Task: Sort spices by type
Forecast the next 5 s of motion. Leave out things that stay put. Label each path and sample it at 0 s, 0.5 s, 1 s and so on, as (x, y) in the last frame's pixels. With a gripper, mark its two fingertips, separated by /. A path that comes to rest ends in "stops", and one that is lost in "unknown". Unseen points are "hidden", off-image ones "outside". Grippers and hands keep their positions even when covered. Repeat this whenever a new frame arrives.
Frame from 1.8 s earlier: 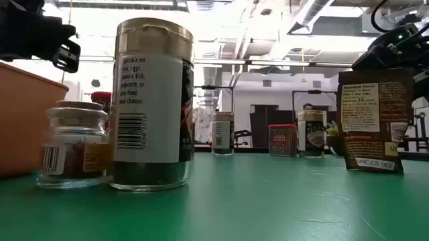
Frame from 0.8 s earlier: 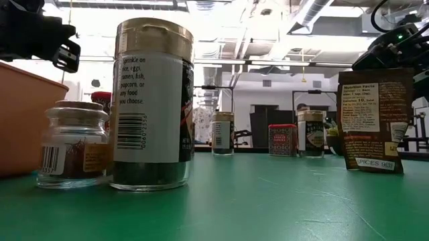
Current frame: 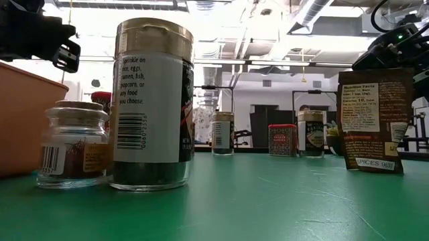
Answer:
robot's left gripper: (68, 40)/(60, 35) (68, 40)/(60, 35) (68, 40)/(60, 36) (72, 41)/(64, 36) (71, 42)/(64, 36) (75, 44)/(69, 37) (95, 42)/(91, 34) (111, 45)/(113, 35) (120, 67)/(124, 61) (127, 99)/(135, 95) (119, 119)/(129, 119)
robot's right gripper: (351, 110)/(344, 114) (351, 110)/(344, 114) (351, 110)/(344, 114) (351, 110)/(344, 114) (351, 110)/(344, 114) (344, 111)/(338, 115) (329, 59)/(323, 65) (306, 56)/(304, 61) (299, 45)/(298, 50) (291, 11)/(290, 23) (289, 11)/(288, 26)

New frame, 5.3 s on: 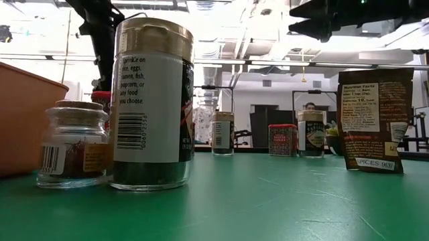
red paprika tin: hidden hidden hidden (94, 74) (71, 95) (56, 107) hidden hidden hidden hidden hidden
robot's left gripper: (121, 122)/(129, 122) (114, 133)/(117, 134) (118, 92)/(115, 87) (101, 71)/(85, 63) (75, 88)/(52, 81) (62, 109)/(35, 105) (111, 67)/(97, 49) (140, 78)/(132, 60) (137, 94)/(135, 84) (135, 104)/(132, 97) (128, 102)/(126, 90)

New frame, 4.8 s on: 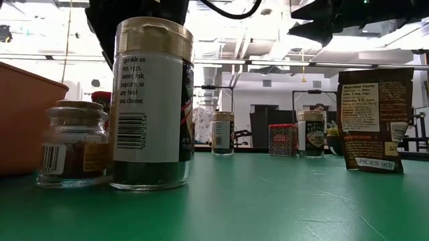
red paprika tin: (110, 129) (110, 129) (110, 129) (110, 126) (105, 113) (89, 110) (73, 108) (73, 108) hidden hidden hidden
robot's left gripper: (134, 102)/(133, 92) (130, 102)/(128, 90) (124, 115)/(122, 107) (128, 119)/(123, 114) (134, 87)/(129, 76) (111, 57)/(100, 51) (81, 94)/(62, 91) (80, 97)/(57, 91) (91, 91)/(74, 85) (154, 100)/(155, 102) (180, 113)/(185, 115)

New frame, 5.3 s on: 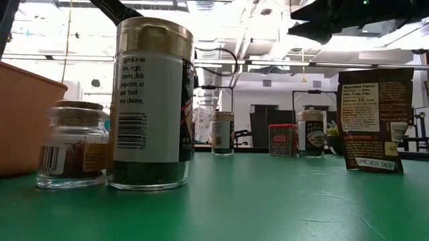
red paprika tin: (181, 139) (181, 139) hidden (109, 91) (93, 93) (90, 117) hidden hidden hidden hidden hidden
robot's left gripper: (181, 129)/(184, 134) (178, 134)/(178, 136) (157, 77)/(153, 72) (117, 91)/(107, 88) (101, 91)/(90, 84) (96, 113)/(83, 109) (124, 90)/(115, 82) (166, 108)/(152, 101) (175, 136)/(155, 137) (178, 140)/(167, 142) (175, 105)/(167, 102)

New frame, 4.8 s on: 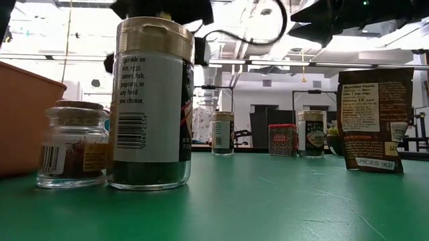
robot's left gripper: (178, 132)/(168, 132) (142, 71)/(135, 64) (56, 81)/(49, 73) (31, 114)/(28, 113) (30, 128)/(26, 129) (78, 77)/(75, 71) (124, 72)/(109, 51) (105, 69)/(81, 41) (98, 94)/(69, 59) (107, 105)/(79, 80) (99, 124)/(64, 106)

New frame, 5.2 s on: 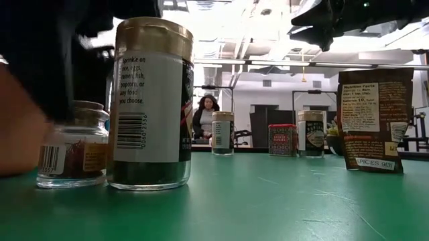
large gold-lidded seasoning jar: (152, 105) (164, 105) (176, 106) (183, 106) stops
small corked saffron jar: (75, 145) (92, 144) (110, 143) (120, 143) (119, 145) (119, 145) (120, 145) (121, 145) (105, 101) (89, 58) (74, 15)
orange plastic bin: (25, 120) (21, 119) (17, 118) stops
robot's left gripper: (97, 134)/(60, 122) (86, 156)/(42, 154) (96, 135)/(78, 129) (104, 117)/(95, 112) (142, 92)/(120, 61) (139, 127)/(112, 109) (144, 131)/(117, 121) (139, 138)/(123, 133) (126, 106)/(108, 99) (109, 47)/(96, 43) (81, 18)/(74, 11)

